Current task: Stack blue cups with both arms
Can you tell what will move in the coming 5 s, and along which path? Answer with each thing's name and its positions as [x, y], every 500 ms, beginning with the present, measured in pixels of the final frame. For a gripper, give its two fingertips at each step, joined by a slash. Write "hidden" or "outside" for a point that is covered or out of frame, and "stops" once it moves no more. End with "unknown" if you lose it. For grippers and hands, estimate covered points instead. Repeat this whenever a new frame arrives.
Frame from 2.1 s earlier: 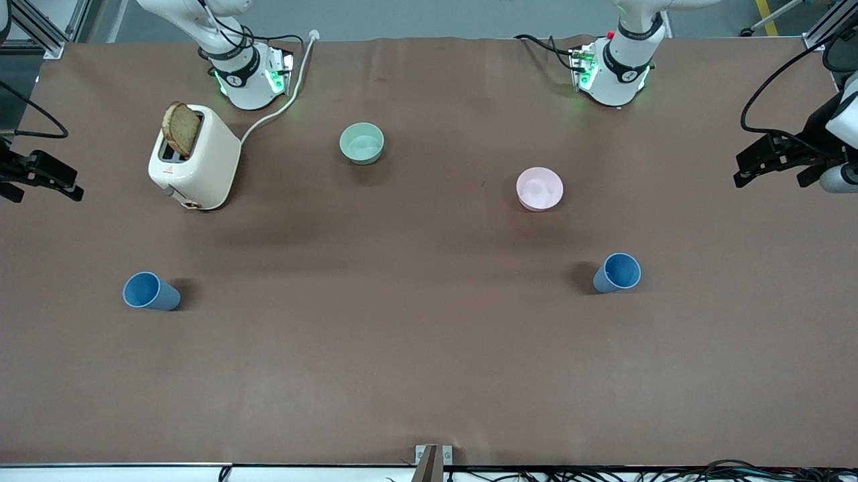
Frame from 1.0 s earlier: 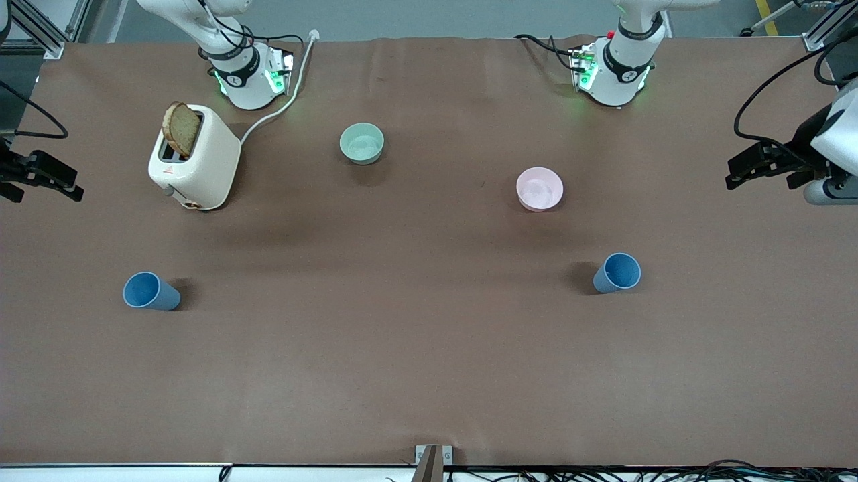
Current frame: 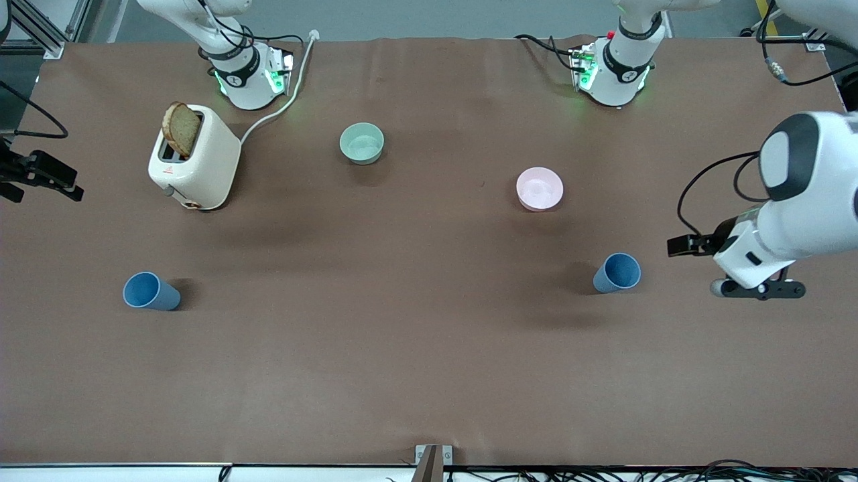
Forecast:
blue cup: [152, 292] [152, 292] [152, 292] [152, 292] [152, 292] [152, 292] [148, 293] [139, 295] [123, 282] [102, 233] [87, 191]
robot's left gripper: [672, 252]/[718, 252] [646, 262]/[688, 263] [632, 265]/[672, 267] [624, 270]/[661, 272] [627, 270]/[646, 271] [631, 272]/[634, 272] [610, 280]/[613, 280] [510, 252]/[512, 254] [449, 248]/[451, 249] [434, 236]/[436, 238] [433, 233]/[449, 247]
robot's right gripper: [23, 197]/[79, 196] [23, 198]/[79, 197] [38, 247]/[89, 248] [69, 284]/[112, 287] [93, 285]/[131, 288] [113, 287]/[147, 291] [132, 289]/[141, 290] [129, 295]/[131, 295] [99, 286]/[101, 286] [80, 229]/[82, 229] [63, 187]/[65, 188]

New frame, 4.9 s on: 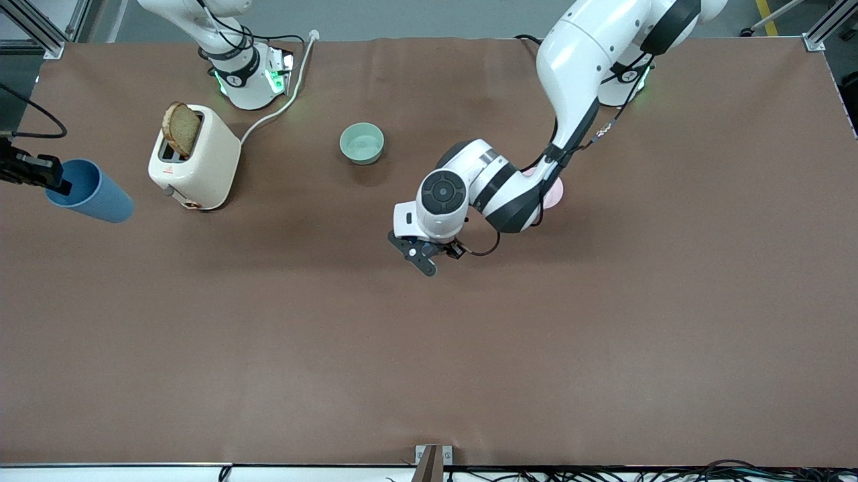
blue cup: [88, 191] [80, 190] [146, 211] [240, 215] [335, 219] [397, 221] [405, 222] [412, 223] [417, 224] stops
robot's left gripper: [433, 237]/[443, 247] [514, 251]/[558, 274] [657, 287]/[710, 289] [761, 255]/[819, 246] [759, 218]/[815, 212] [750, 204]/[804, 198] [750, 203]/[804, 199] [750, 202]/[806, 198] [747, 198]/[803, 196] [754, 195]/[810, 193] [755, 191]/[811, 190]
robot's right gripper: [66, 189]/[68, 189] [53, 188]/[56, 188] [119, 207]/[121, 207] [243, 224]/[245, 224] [350, 226]/[352, 226] [387, 214]/[389, 214] [393, 226]/[395, 226] [398, 223]/[399, 223] [398, 223]/[400, 223] [400, 219]/[401, 219] [394, 219]/[408, 219]

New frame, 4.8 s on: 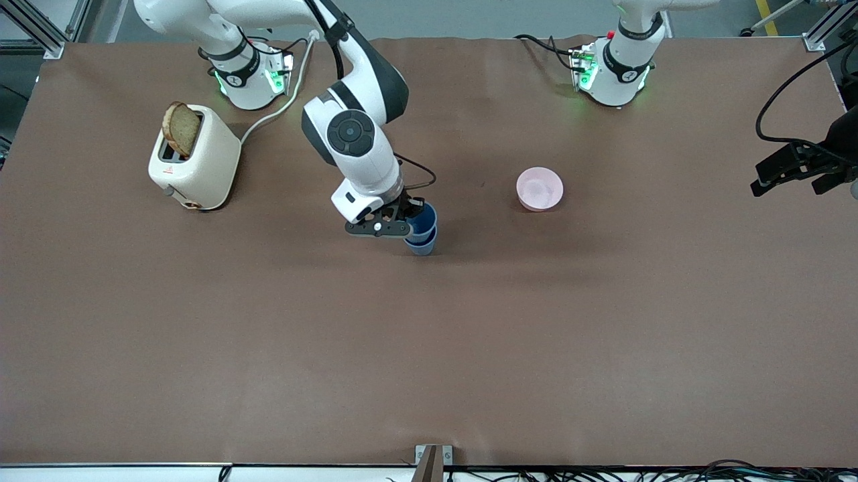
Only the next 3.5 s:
robot's right gripper: [398, 219]/[403, 219] [381, 221]/[412, 222] [287, 241]/[324, 249] [125, 232]/[166, 243] [36, 197]/[82, 205] [7, 174]/[59, 180] outside/[39, 171] outside/[52, 162]

